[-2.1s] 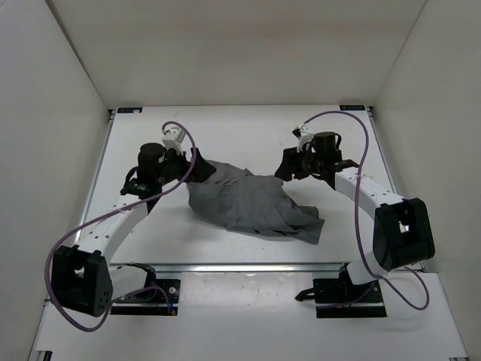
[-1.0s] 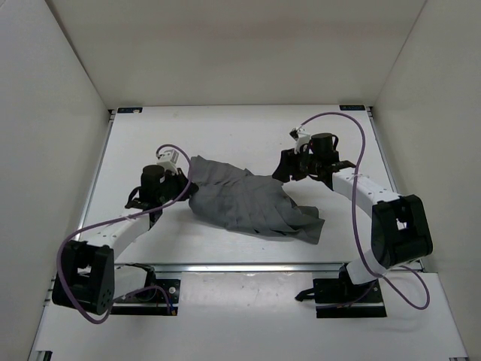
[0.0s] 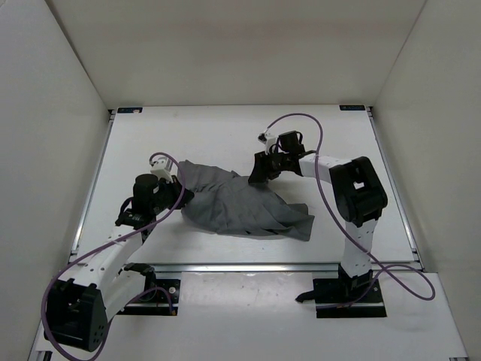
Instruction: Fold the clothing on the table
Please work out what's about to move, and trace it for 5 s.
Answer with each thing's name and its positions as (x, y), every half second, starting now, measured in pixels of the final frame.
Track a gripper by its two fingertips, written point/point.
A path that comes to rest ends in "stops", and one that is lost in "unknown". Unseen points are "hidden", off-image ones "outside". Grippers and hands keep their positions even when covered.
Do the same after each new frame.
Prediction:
gray pleated skirt: (240, 203) (240, 203) (240, 203) (240, 203) (240, 203) (240, 203) (240, 204) (240, 204) (240, 207) (238, 171) (227, 152)
robot's left gripper: (193, 194)/(194, 193) (193, 194)/(193, 194) (193, 193)/(193, 193) (192, 193)/(192, 193) (192, 193)/(192, 193) (192, 194)/(192, 194) (191, 194)/(192, 194) (191, 194)/(191, 194) (191, 194)/(191, 194) (167, 136)/(168, 136) (168, 122)/(168, 122)
robot's right gripper: (249, 180)/(255, 178) (247, 181)/(252, 178) (248, 181)/(254, 178) (253, 180)/(254, 180) (253, 180)/(260, 177) (254, 181)/(254, 181) (256, 176)/(265, 171) (262, 177)/(262, 177) (264, 176)/(264, 176) (298, 123)/(298, 123) (303, 118)/(303, 118)

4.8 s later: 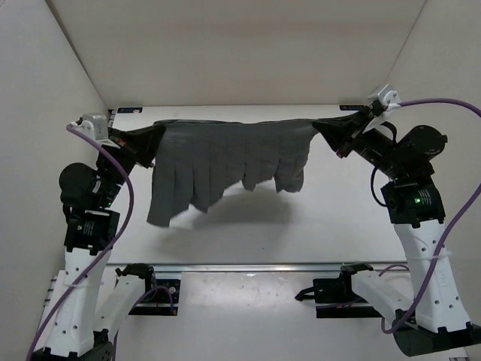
gray pleated skirt: (225, 159) (230, 141) (230, 146) (231, 171) (226, 183) (224, 186) (222, 171) (221, 161) stops
robot's left gripper: (161, 127)/(161, 127) (182, 106)/(182, 106) (184, 111)/(185, 111) (201, 194)/(202, 194) (186, 197)/(187, 197) (180, 204)/(181, 204) (168, 151)/(170, 151) (174, 132)/(178, 131) (169, 135)/(188, 128) (160, 158)/(179, 151) (162, 181)/(179, 170)
robot's right gripper: (314, 120)/(314, 120) (281, 99)/(281, 99) (292, 111)/(292, 111) (280, 201)/(280, 201) (278, 214)/(278, 214) (281, 194)/(281, 194) (267, 137)/(267, 137) (263, 134)/(263, 134) (266, 137)/(274, 134) (279, 164)/(288, 164) (278, 177)/(286, 178)

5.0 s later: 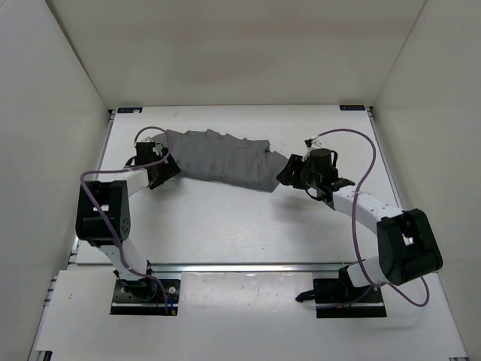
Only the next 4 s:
gray pleated skirt: (221, 159) (221, 159) (219, 159) (259, 169) (242, 172) (224, 174) stops
robot's left gripper: (162, 181)/(180, 170) (157, 178)/(170, 165) (166, 171)/(166, 171) (213, 186)/(213, 186) (214, 197)/(214, 197) (210, 198)/(211, 198) (196, 195)/(202, 191) (182, 196)/(189, 193) (179, 199)/(187, 196)
robot's right gripper: (278, 177)/(286, 178) (275, 190)/(284, 194) (265, 183)/(265, 183) (313, 179)/(313, 179) (247, 154)/(247, 154) (215, 199)/(215, 199) (208, 186)/(212, 183) (218, 169)/(218, 169) (208, 200)/(208, 200)

